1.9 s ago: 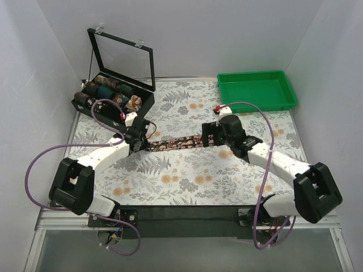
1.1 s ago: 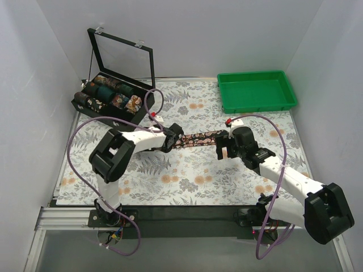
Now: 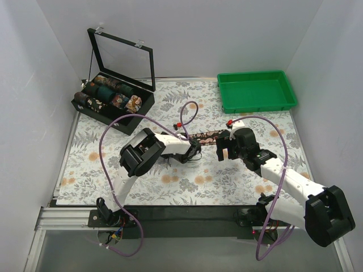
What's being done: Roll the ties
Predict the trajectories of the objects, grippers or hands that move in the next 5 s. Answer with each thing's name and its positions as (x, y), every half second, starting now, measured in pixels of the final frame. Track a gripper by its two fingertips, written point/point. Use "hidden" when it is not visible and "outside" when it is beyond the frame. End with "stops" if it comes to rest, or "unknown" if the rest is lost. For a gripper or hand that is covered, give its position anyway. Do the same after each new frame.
robot's left gripper: (146, 145)/(153, 149) (153, 142)/(161, 147) (161, 142)/(170, 147) (164, 142)/(173, 148) (171, 144)/(182, 150) (158, 127)/(177, 130) (115, 130)/(135, 122) stops
robot's right gripper: (217, 152)/(236, 147) (217, 152)/(235, 146) (216, 152)/(235, 147) (216, 151)/(234, 145) (215, 148)/(232, 141) (204, 136)/(219, 123) (181, 140)/(186, 121) (166, 148)/(165, 130) (161, 151)/(159, 134) (158, 152)/(156, 137) (158, 148)/(157, 139)

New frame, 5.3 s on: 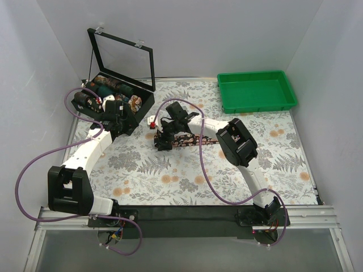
dark floral tie: (196, 140) (196, 140) (196, 140) (196, 140) (196, 140) (196, 140) (196, 140) (196, 140) (191, 142) (178, 142) (171, 141)
robot's left gripper: (116, 132)/(134, 124) (124, 134)/(141, 126) (138, 139)/(154, 132) (146, 144)/(160, 137) (149, 146)/(162, 140) (152, 143)/(165, 138) (156, 142)/(167, 138) (159, 143)/(165, 142) (156, 146)/(161, 145) (135, 147)/(141, 146) (130, 146)/(135, 148)
robot's right gripper: (158, 150)/(157, 136) (159, 134)/(164, 117) (167, 133)/(177, 128) (168, 134)/(172, 133) (168, 138)/(171, 138) (167, 139)/(169, 138) (167, 140)/(170, 139) (168, 140)/(171, 140) (179, 135)/(191, 133) (201, 144)/(218, 138) (207, 149)/(225, 144)

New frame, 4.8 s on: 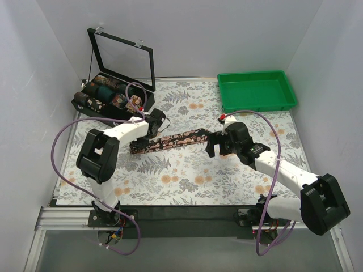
robot's left gripper: (130, 146)/(135, 147) (134, 145)/(141, 148) (142, 143)/(151, 147) (145, 144)/(155, 147) (148, 133)/(165, 132) (123, 144)/(136, 137) (132, 149)/(144, 143) (134, 152)/(145, 146) (138, 150)/(149, 145) (143, 148)/(150, 145) (138, 147)/(145, 145)
robot's right gripper: (206, 149)/(225, 143) (206, 149)/(225, 144) (206, 151)/(225, 146) (207, 152)/(225, 147) (206, 151)/(224, 145) (202, 154)/(218, 147) (200, 156)/(215, 147) (199, 155)/(213, 146) (198, 156)/(211, 147) stops

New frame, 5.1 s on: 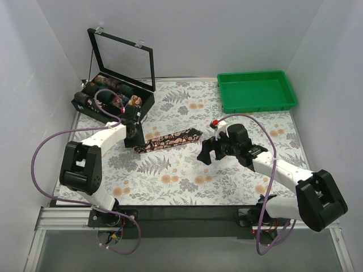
dark floral tie: (168, 141) (166, 141) (167, 141) (167, 141) (167, 141) (167, 141) (173, 141) (178, 142) (180, 142) (182, 142) (183, 142)
robot's left gripper: (133, 147)/(141, 145) (133, 143)/(142, 144) (144, 141)/(155, 145) (152, 141)/(165, 145) (154, 131)/(172, 132) (125, 138)/(142, 131) (124, 139)/(140, 132) (125, 139)/(141, 133) (123, 139)/(140, 132) stops
robot's right gripper: (197, 157)/(211, 148) (200, 157)/(214, 147) (201, 157)/(216, 147) (202, 155)/(217, 146) (200, 152)/(215, 142) (185, 135)/(197, 130) (179, 135)/(187, 133) (194, 140)/(202, 140) (185, 134)/(197, 123) (166, 143)/(170, 126) (162, 148)/(165, 131)

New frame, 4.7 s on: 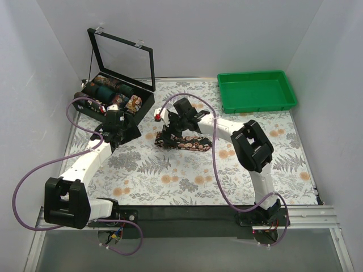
robot's left gripper: (122, 140)/(138, 133) (122, 140)/(138, 133) (122, 140)/(138, 133) (126, 143)/(142, 136) (135, 150)/(149, 142) (145, 150)/(159, 144) (150, 149)/(165, 146) stops
robot's right gripper: (164, 146)/(167, 129) (161, 150)/(164, 134) (161, 149)/(162, 139) (160, 153)/(160, 145) (161, 152)/(161, 135) (181, 152)/(190, 139) (192, 149)/(201, 142) (190, 150)/(195, 146) (174, 155)/(176, 153) (169, 155)/(170, 153) (167, 152)/(169, 151)

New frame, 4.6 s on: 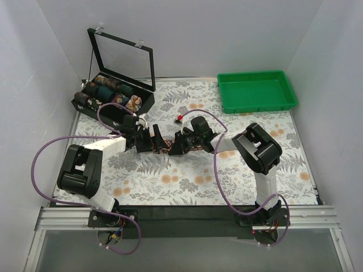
dark floral tie: (181, 145) (181, 145) (181, 145) (181, 145) (181, 145) (175, 146) (163, 145) (147, 145) stops
robot's left gripper: (153, 150)/(167, 146) (153, 150)/(167, 146) (154, 150)/(167, 145) (155, 148)/(168, 143) (157, 148)/(165, 145) (157, 149)/(162, 146) (139, 150)/(145, 148) (122, 152)/(129, 151) (123, 150)/(132, 151) (130, 146)/(142, 147) (136, 147)/(148, 149)
robot's right gripper: (168, 154)/(170, 152) (167, 152)/(169, 151) (168, 152)/(169, 151) (167, 151)/(169, 150) (167, 151)/(169, 150) (180, 145)/(185, 142) (196, 147)/(207, 142) (199, 150)/(211, 145) stops

